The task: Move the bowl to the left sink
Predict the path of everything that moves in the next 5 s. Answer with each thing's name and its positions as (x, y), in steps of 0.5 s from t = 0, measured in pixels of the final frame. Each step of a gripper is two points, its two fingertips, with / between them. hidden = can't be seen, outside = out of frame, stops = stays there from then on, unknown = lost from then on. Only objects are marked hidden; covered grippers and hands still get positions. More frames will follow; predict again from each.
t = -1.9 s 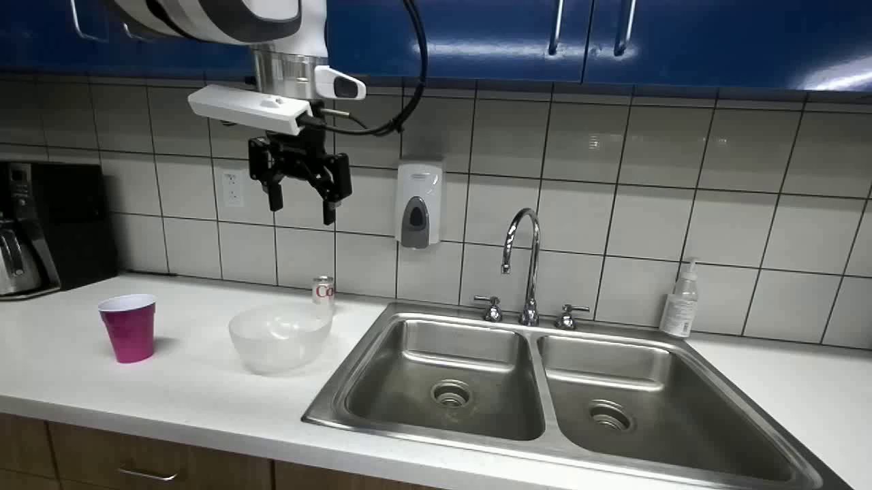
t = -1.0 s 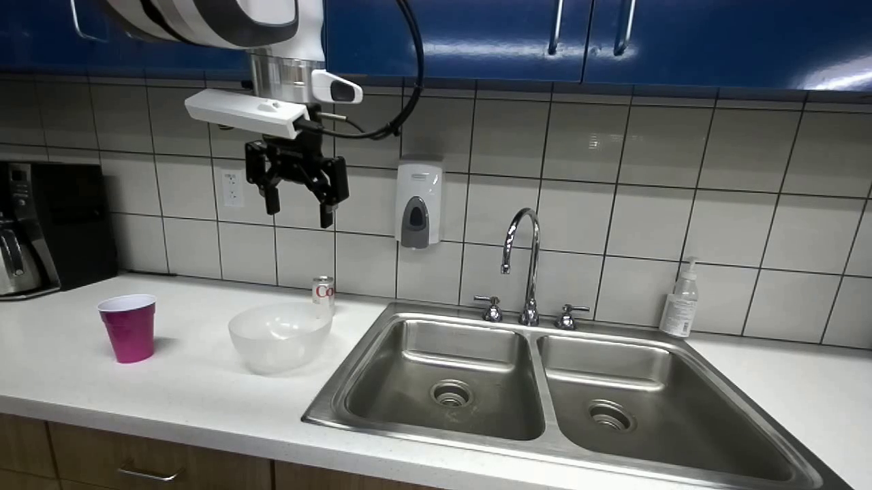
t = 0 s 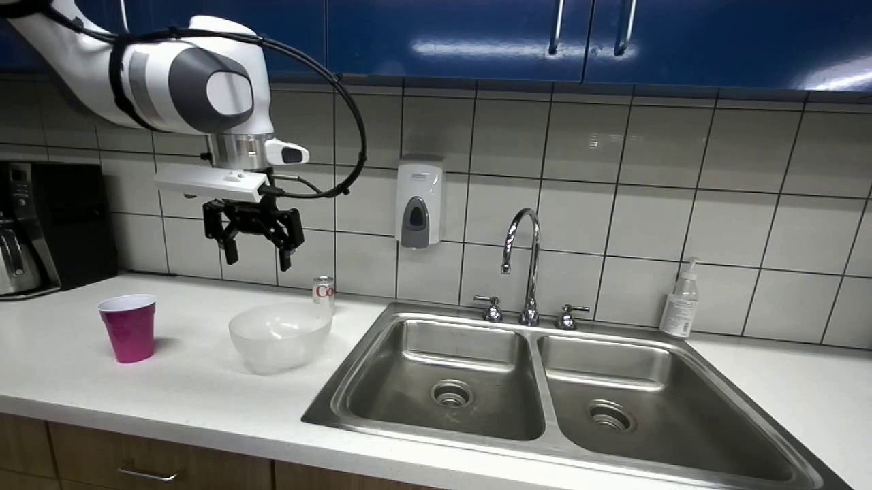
translucent plastic bowl: (281, 338) (281, 338) (281, 338) (281, 338) (281, 338) (281, 338) (281, 338) (280, 341) (279, 342) (286, 326) (310, 317)
gripper: (285, 268)/(235, 263) (261, 280)/(213, 277) (253, 297)/(207, 297) (255, 308)/(212, 309) (254, 322)/(211, 323) (255, 324)/(213, 325) (250, 327)/(222, 327) (239, 329)/(235, 329) (238, 328)/(236, 328) (244, 315)/(242, 315) (254, 296)/(252, 296)

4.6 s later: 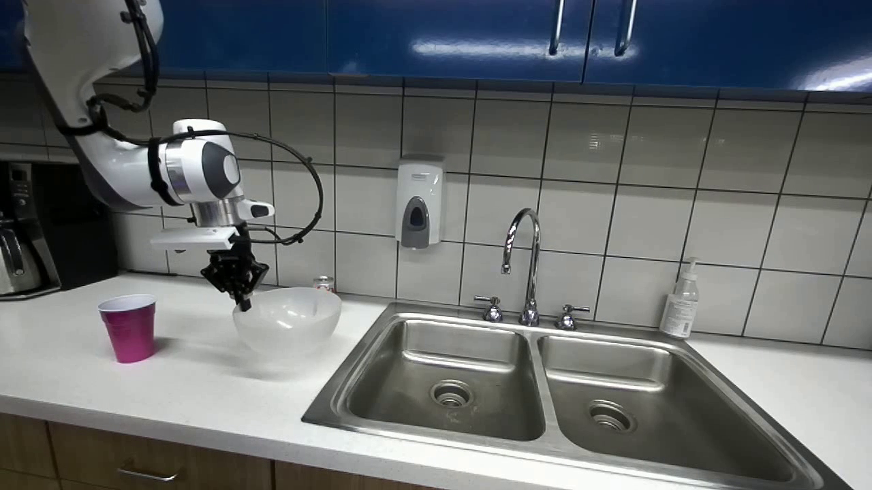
translucent plastic bowl: (287, 323) (315, 316) (343, 309) (378, 314) (410, 327) (433, 337) (454, 350) (468, 372) (471, 395) (470, 402) (470, 403)
gripper: (245, 310)/(243, 310) (259, 294)/(257, 294) (299, 291)/(297, 291) (337, 298)/(335, 298) (368, 309)/(366, 309) (392, 322)/(391, 322) (414, 333)/(413, 333) (429, 354)/(428, 354) (434, 379)/(432, 379) (439, 377)/(431, 376) (449, 367)/(424, 363)

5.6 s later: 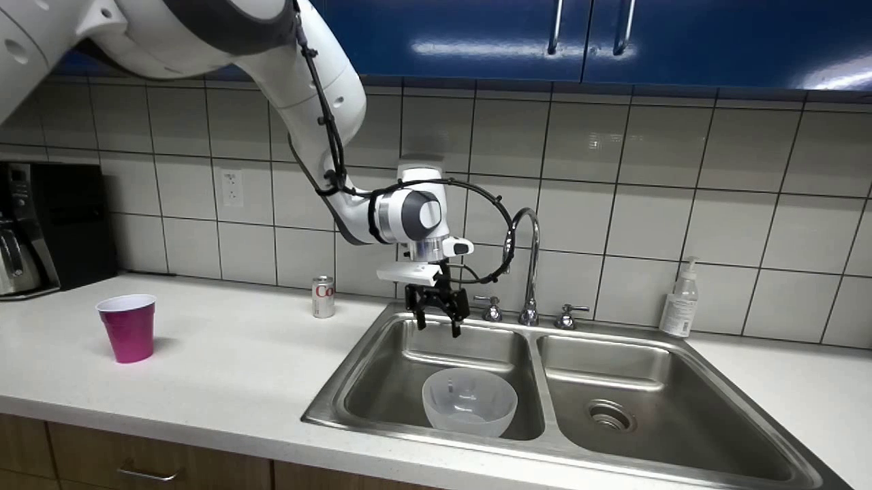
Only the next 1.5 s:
gripper: (456, 337)/(423, 331) (442, 328)/(404, 320) (394, 322)/(348, 317) (345, 321)/(293, 318)

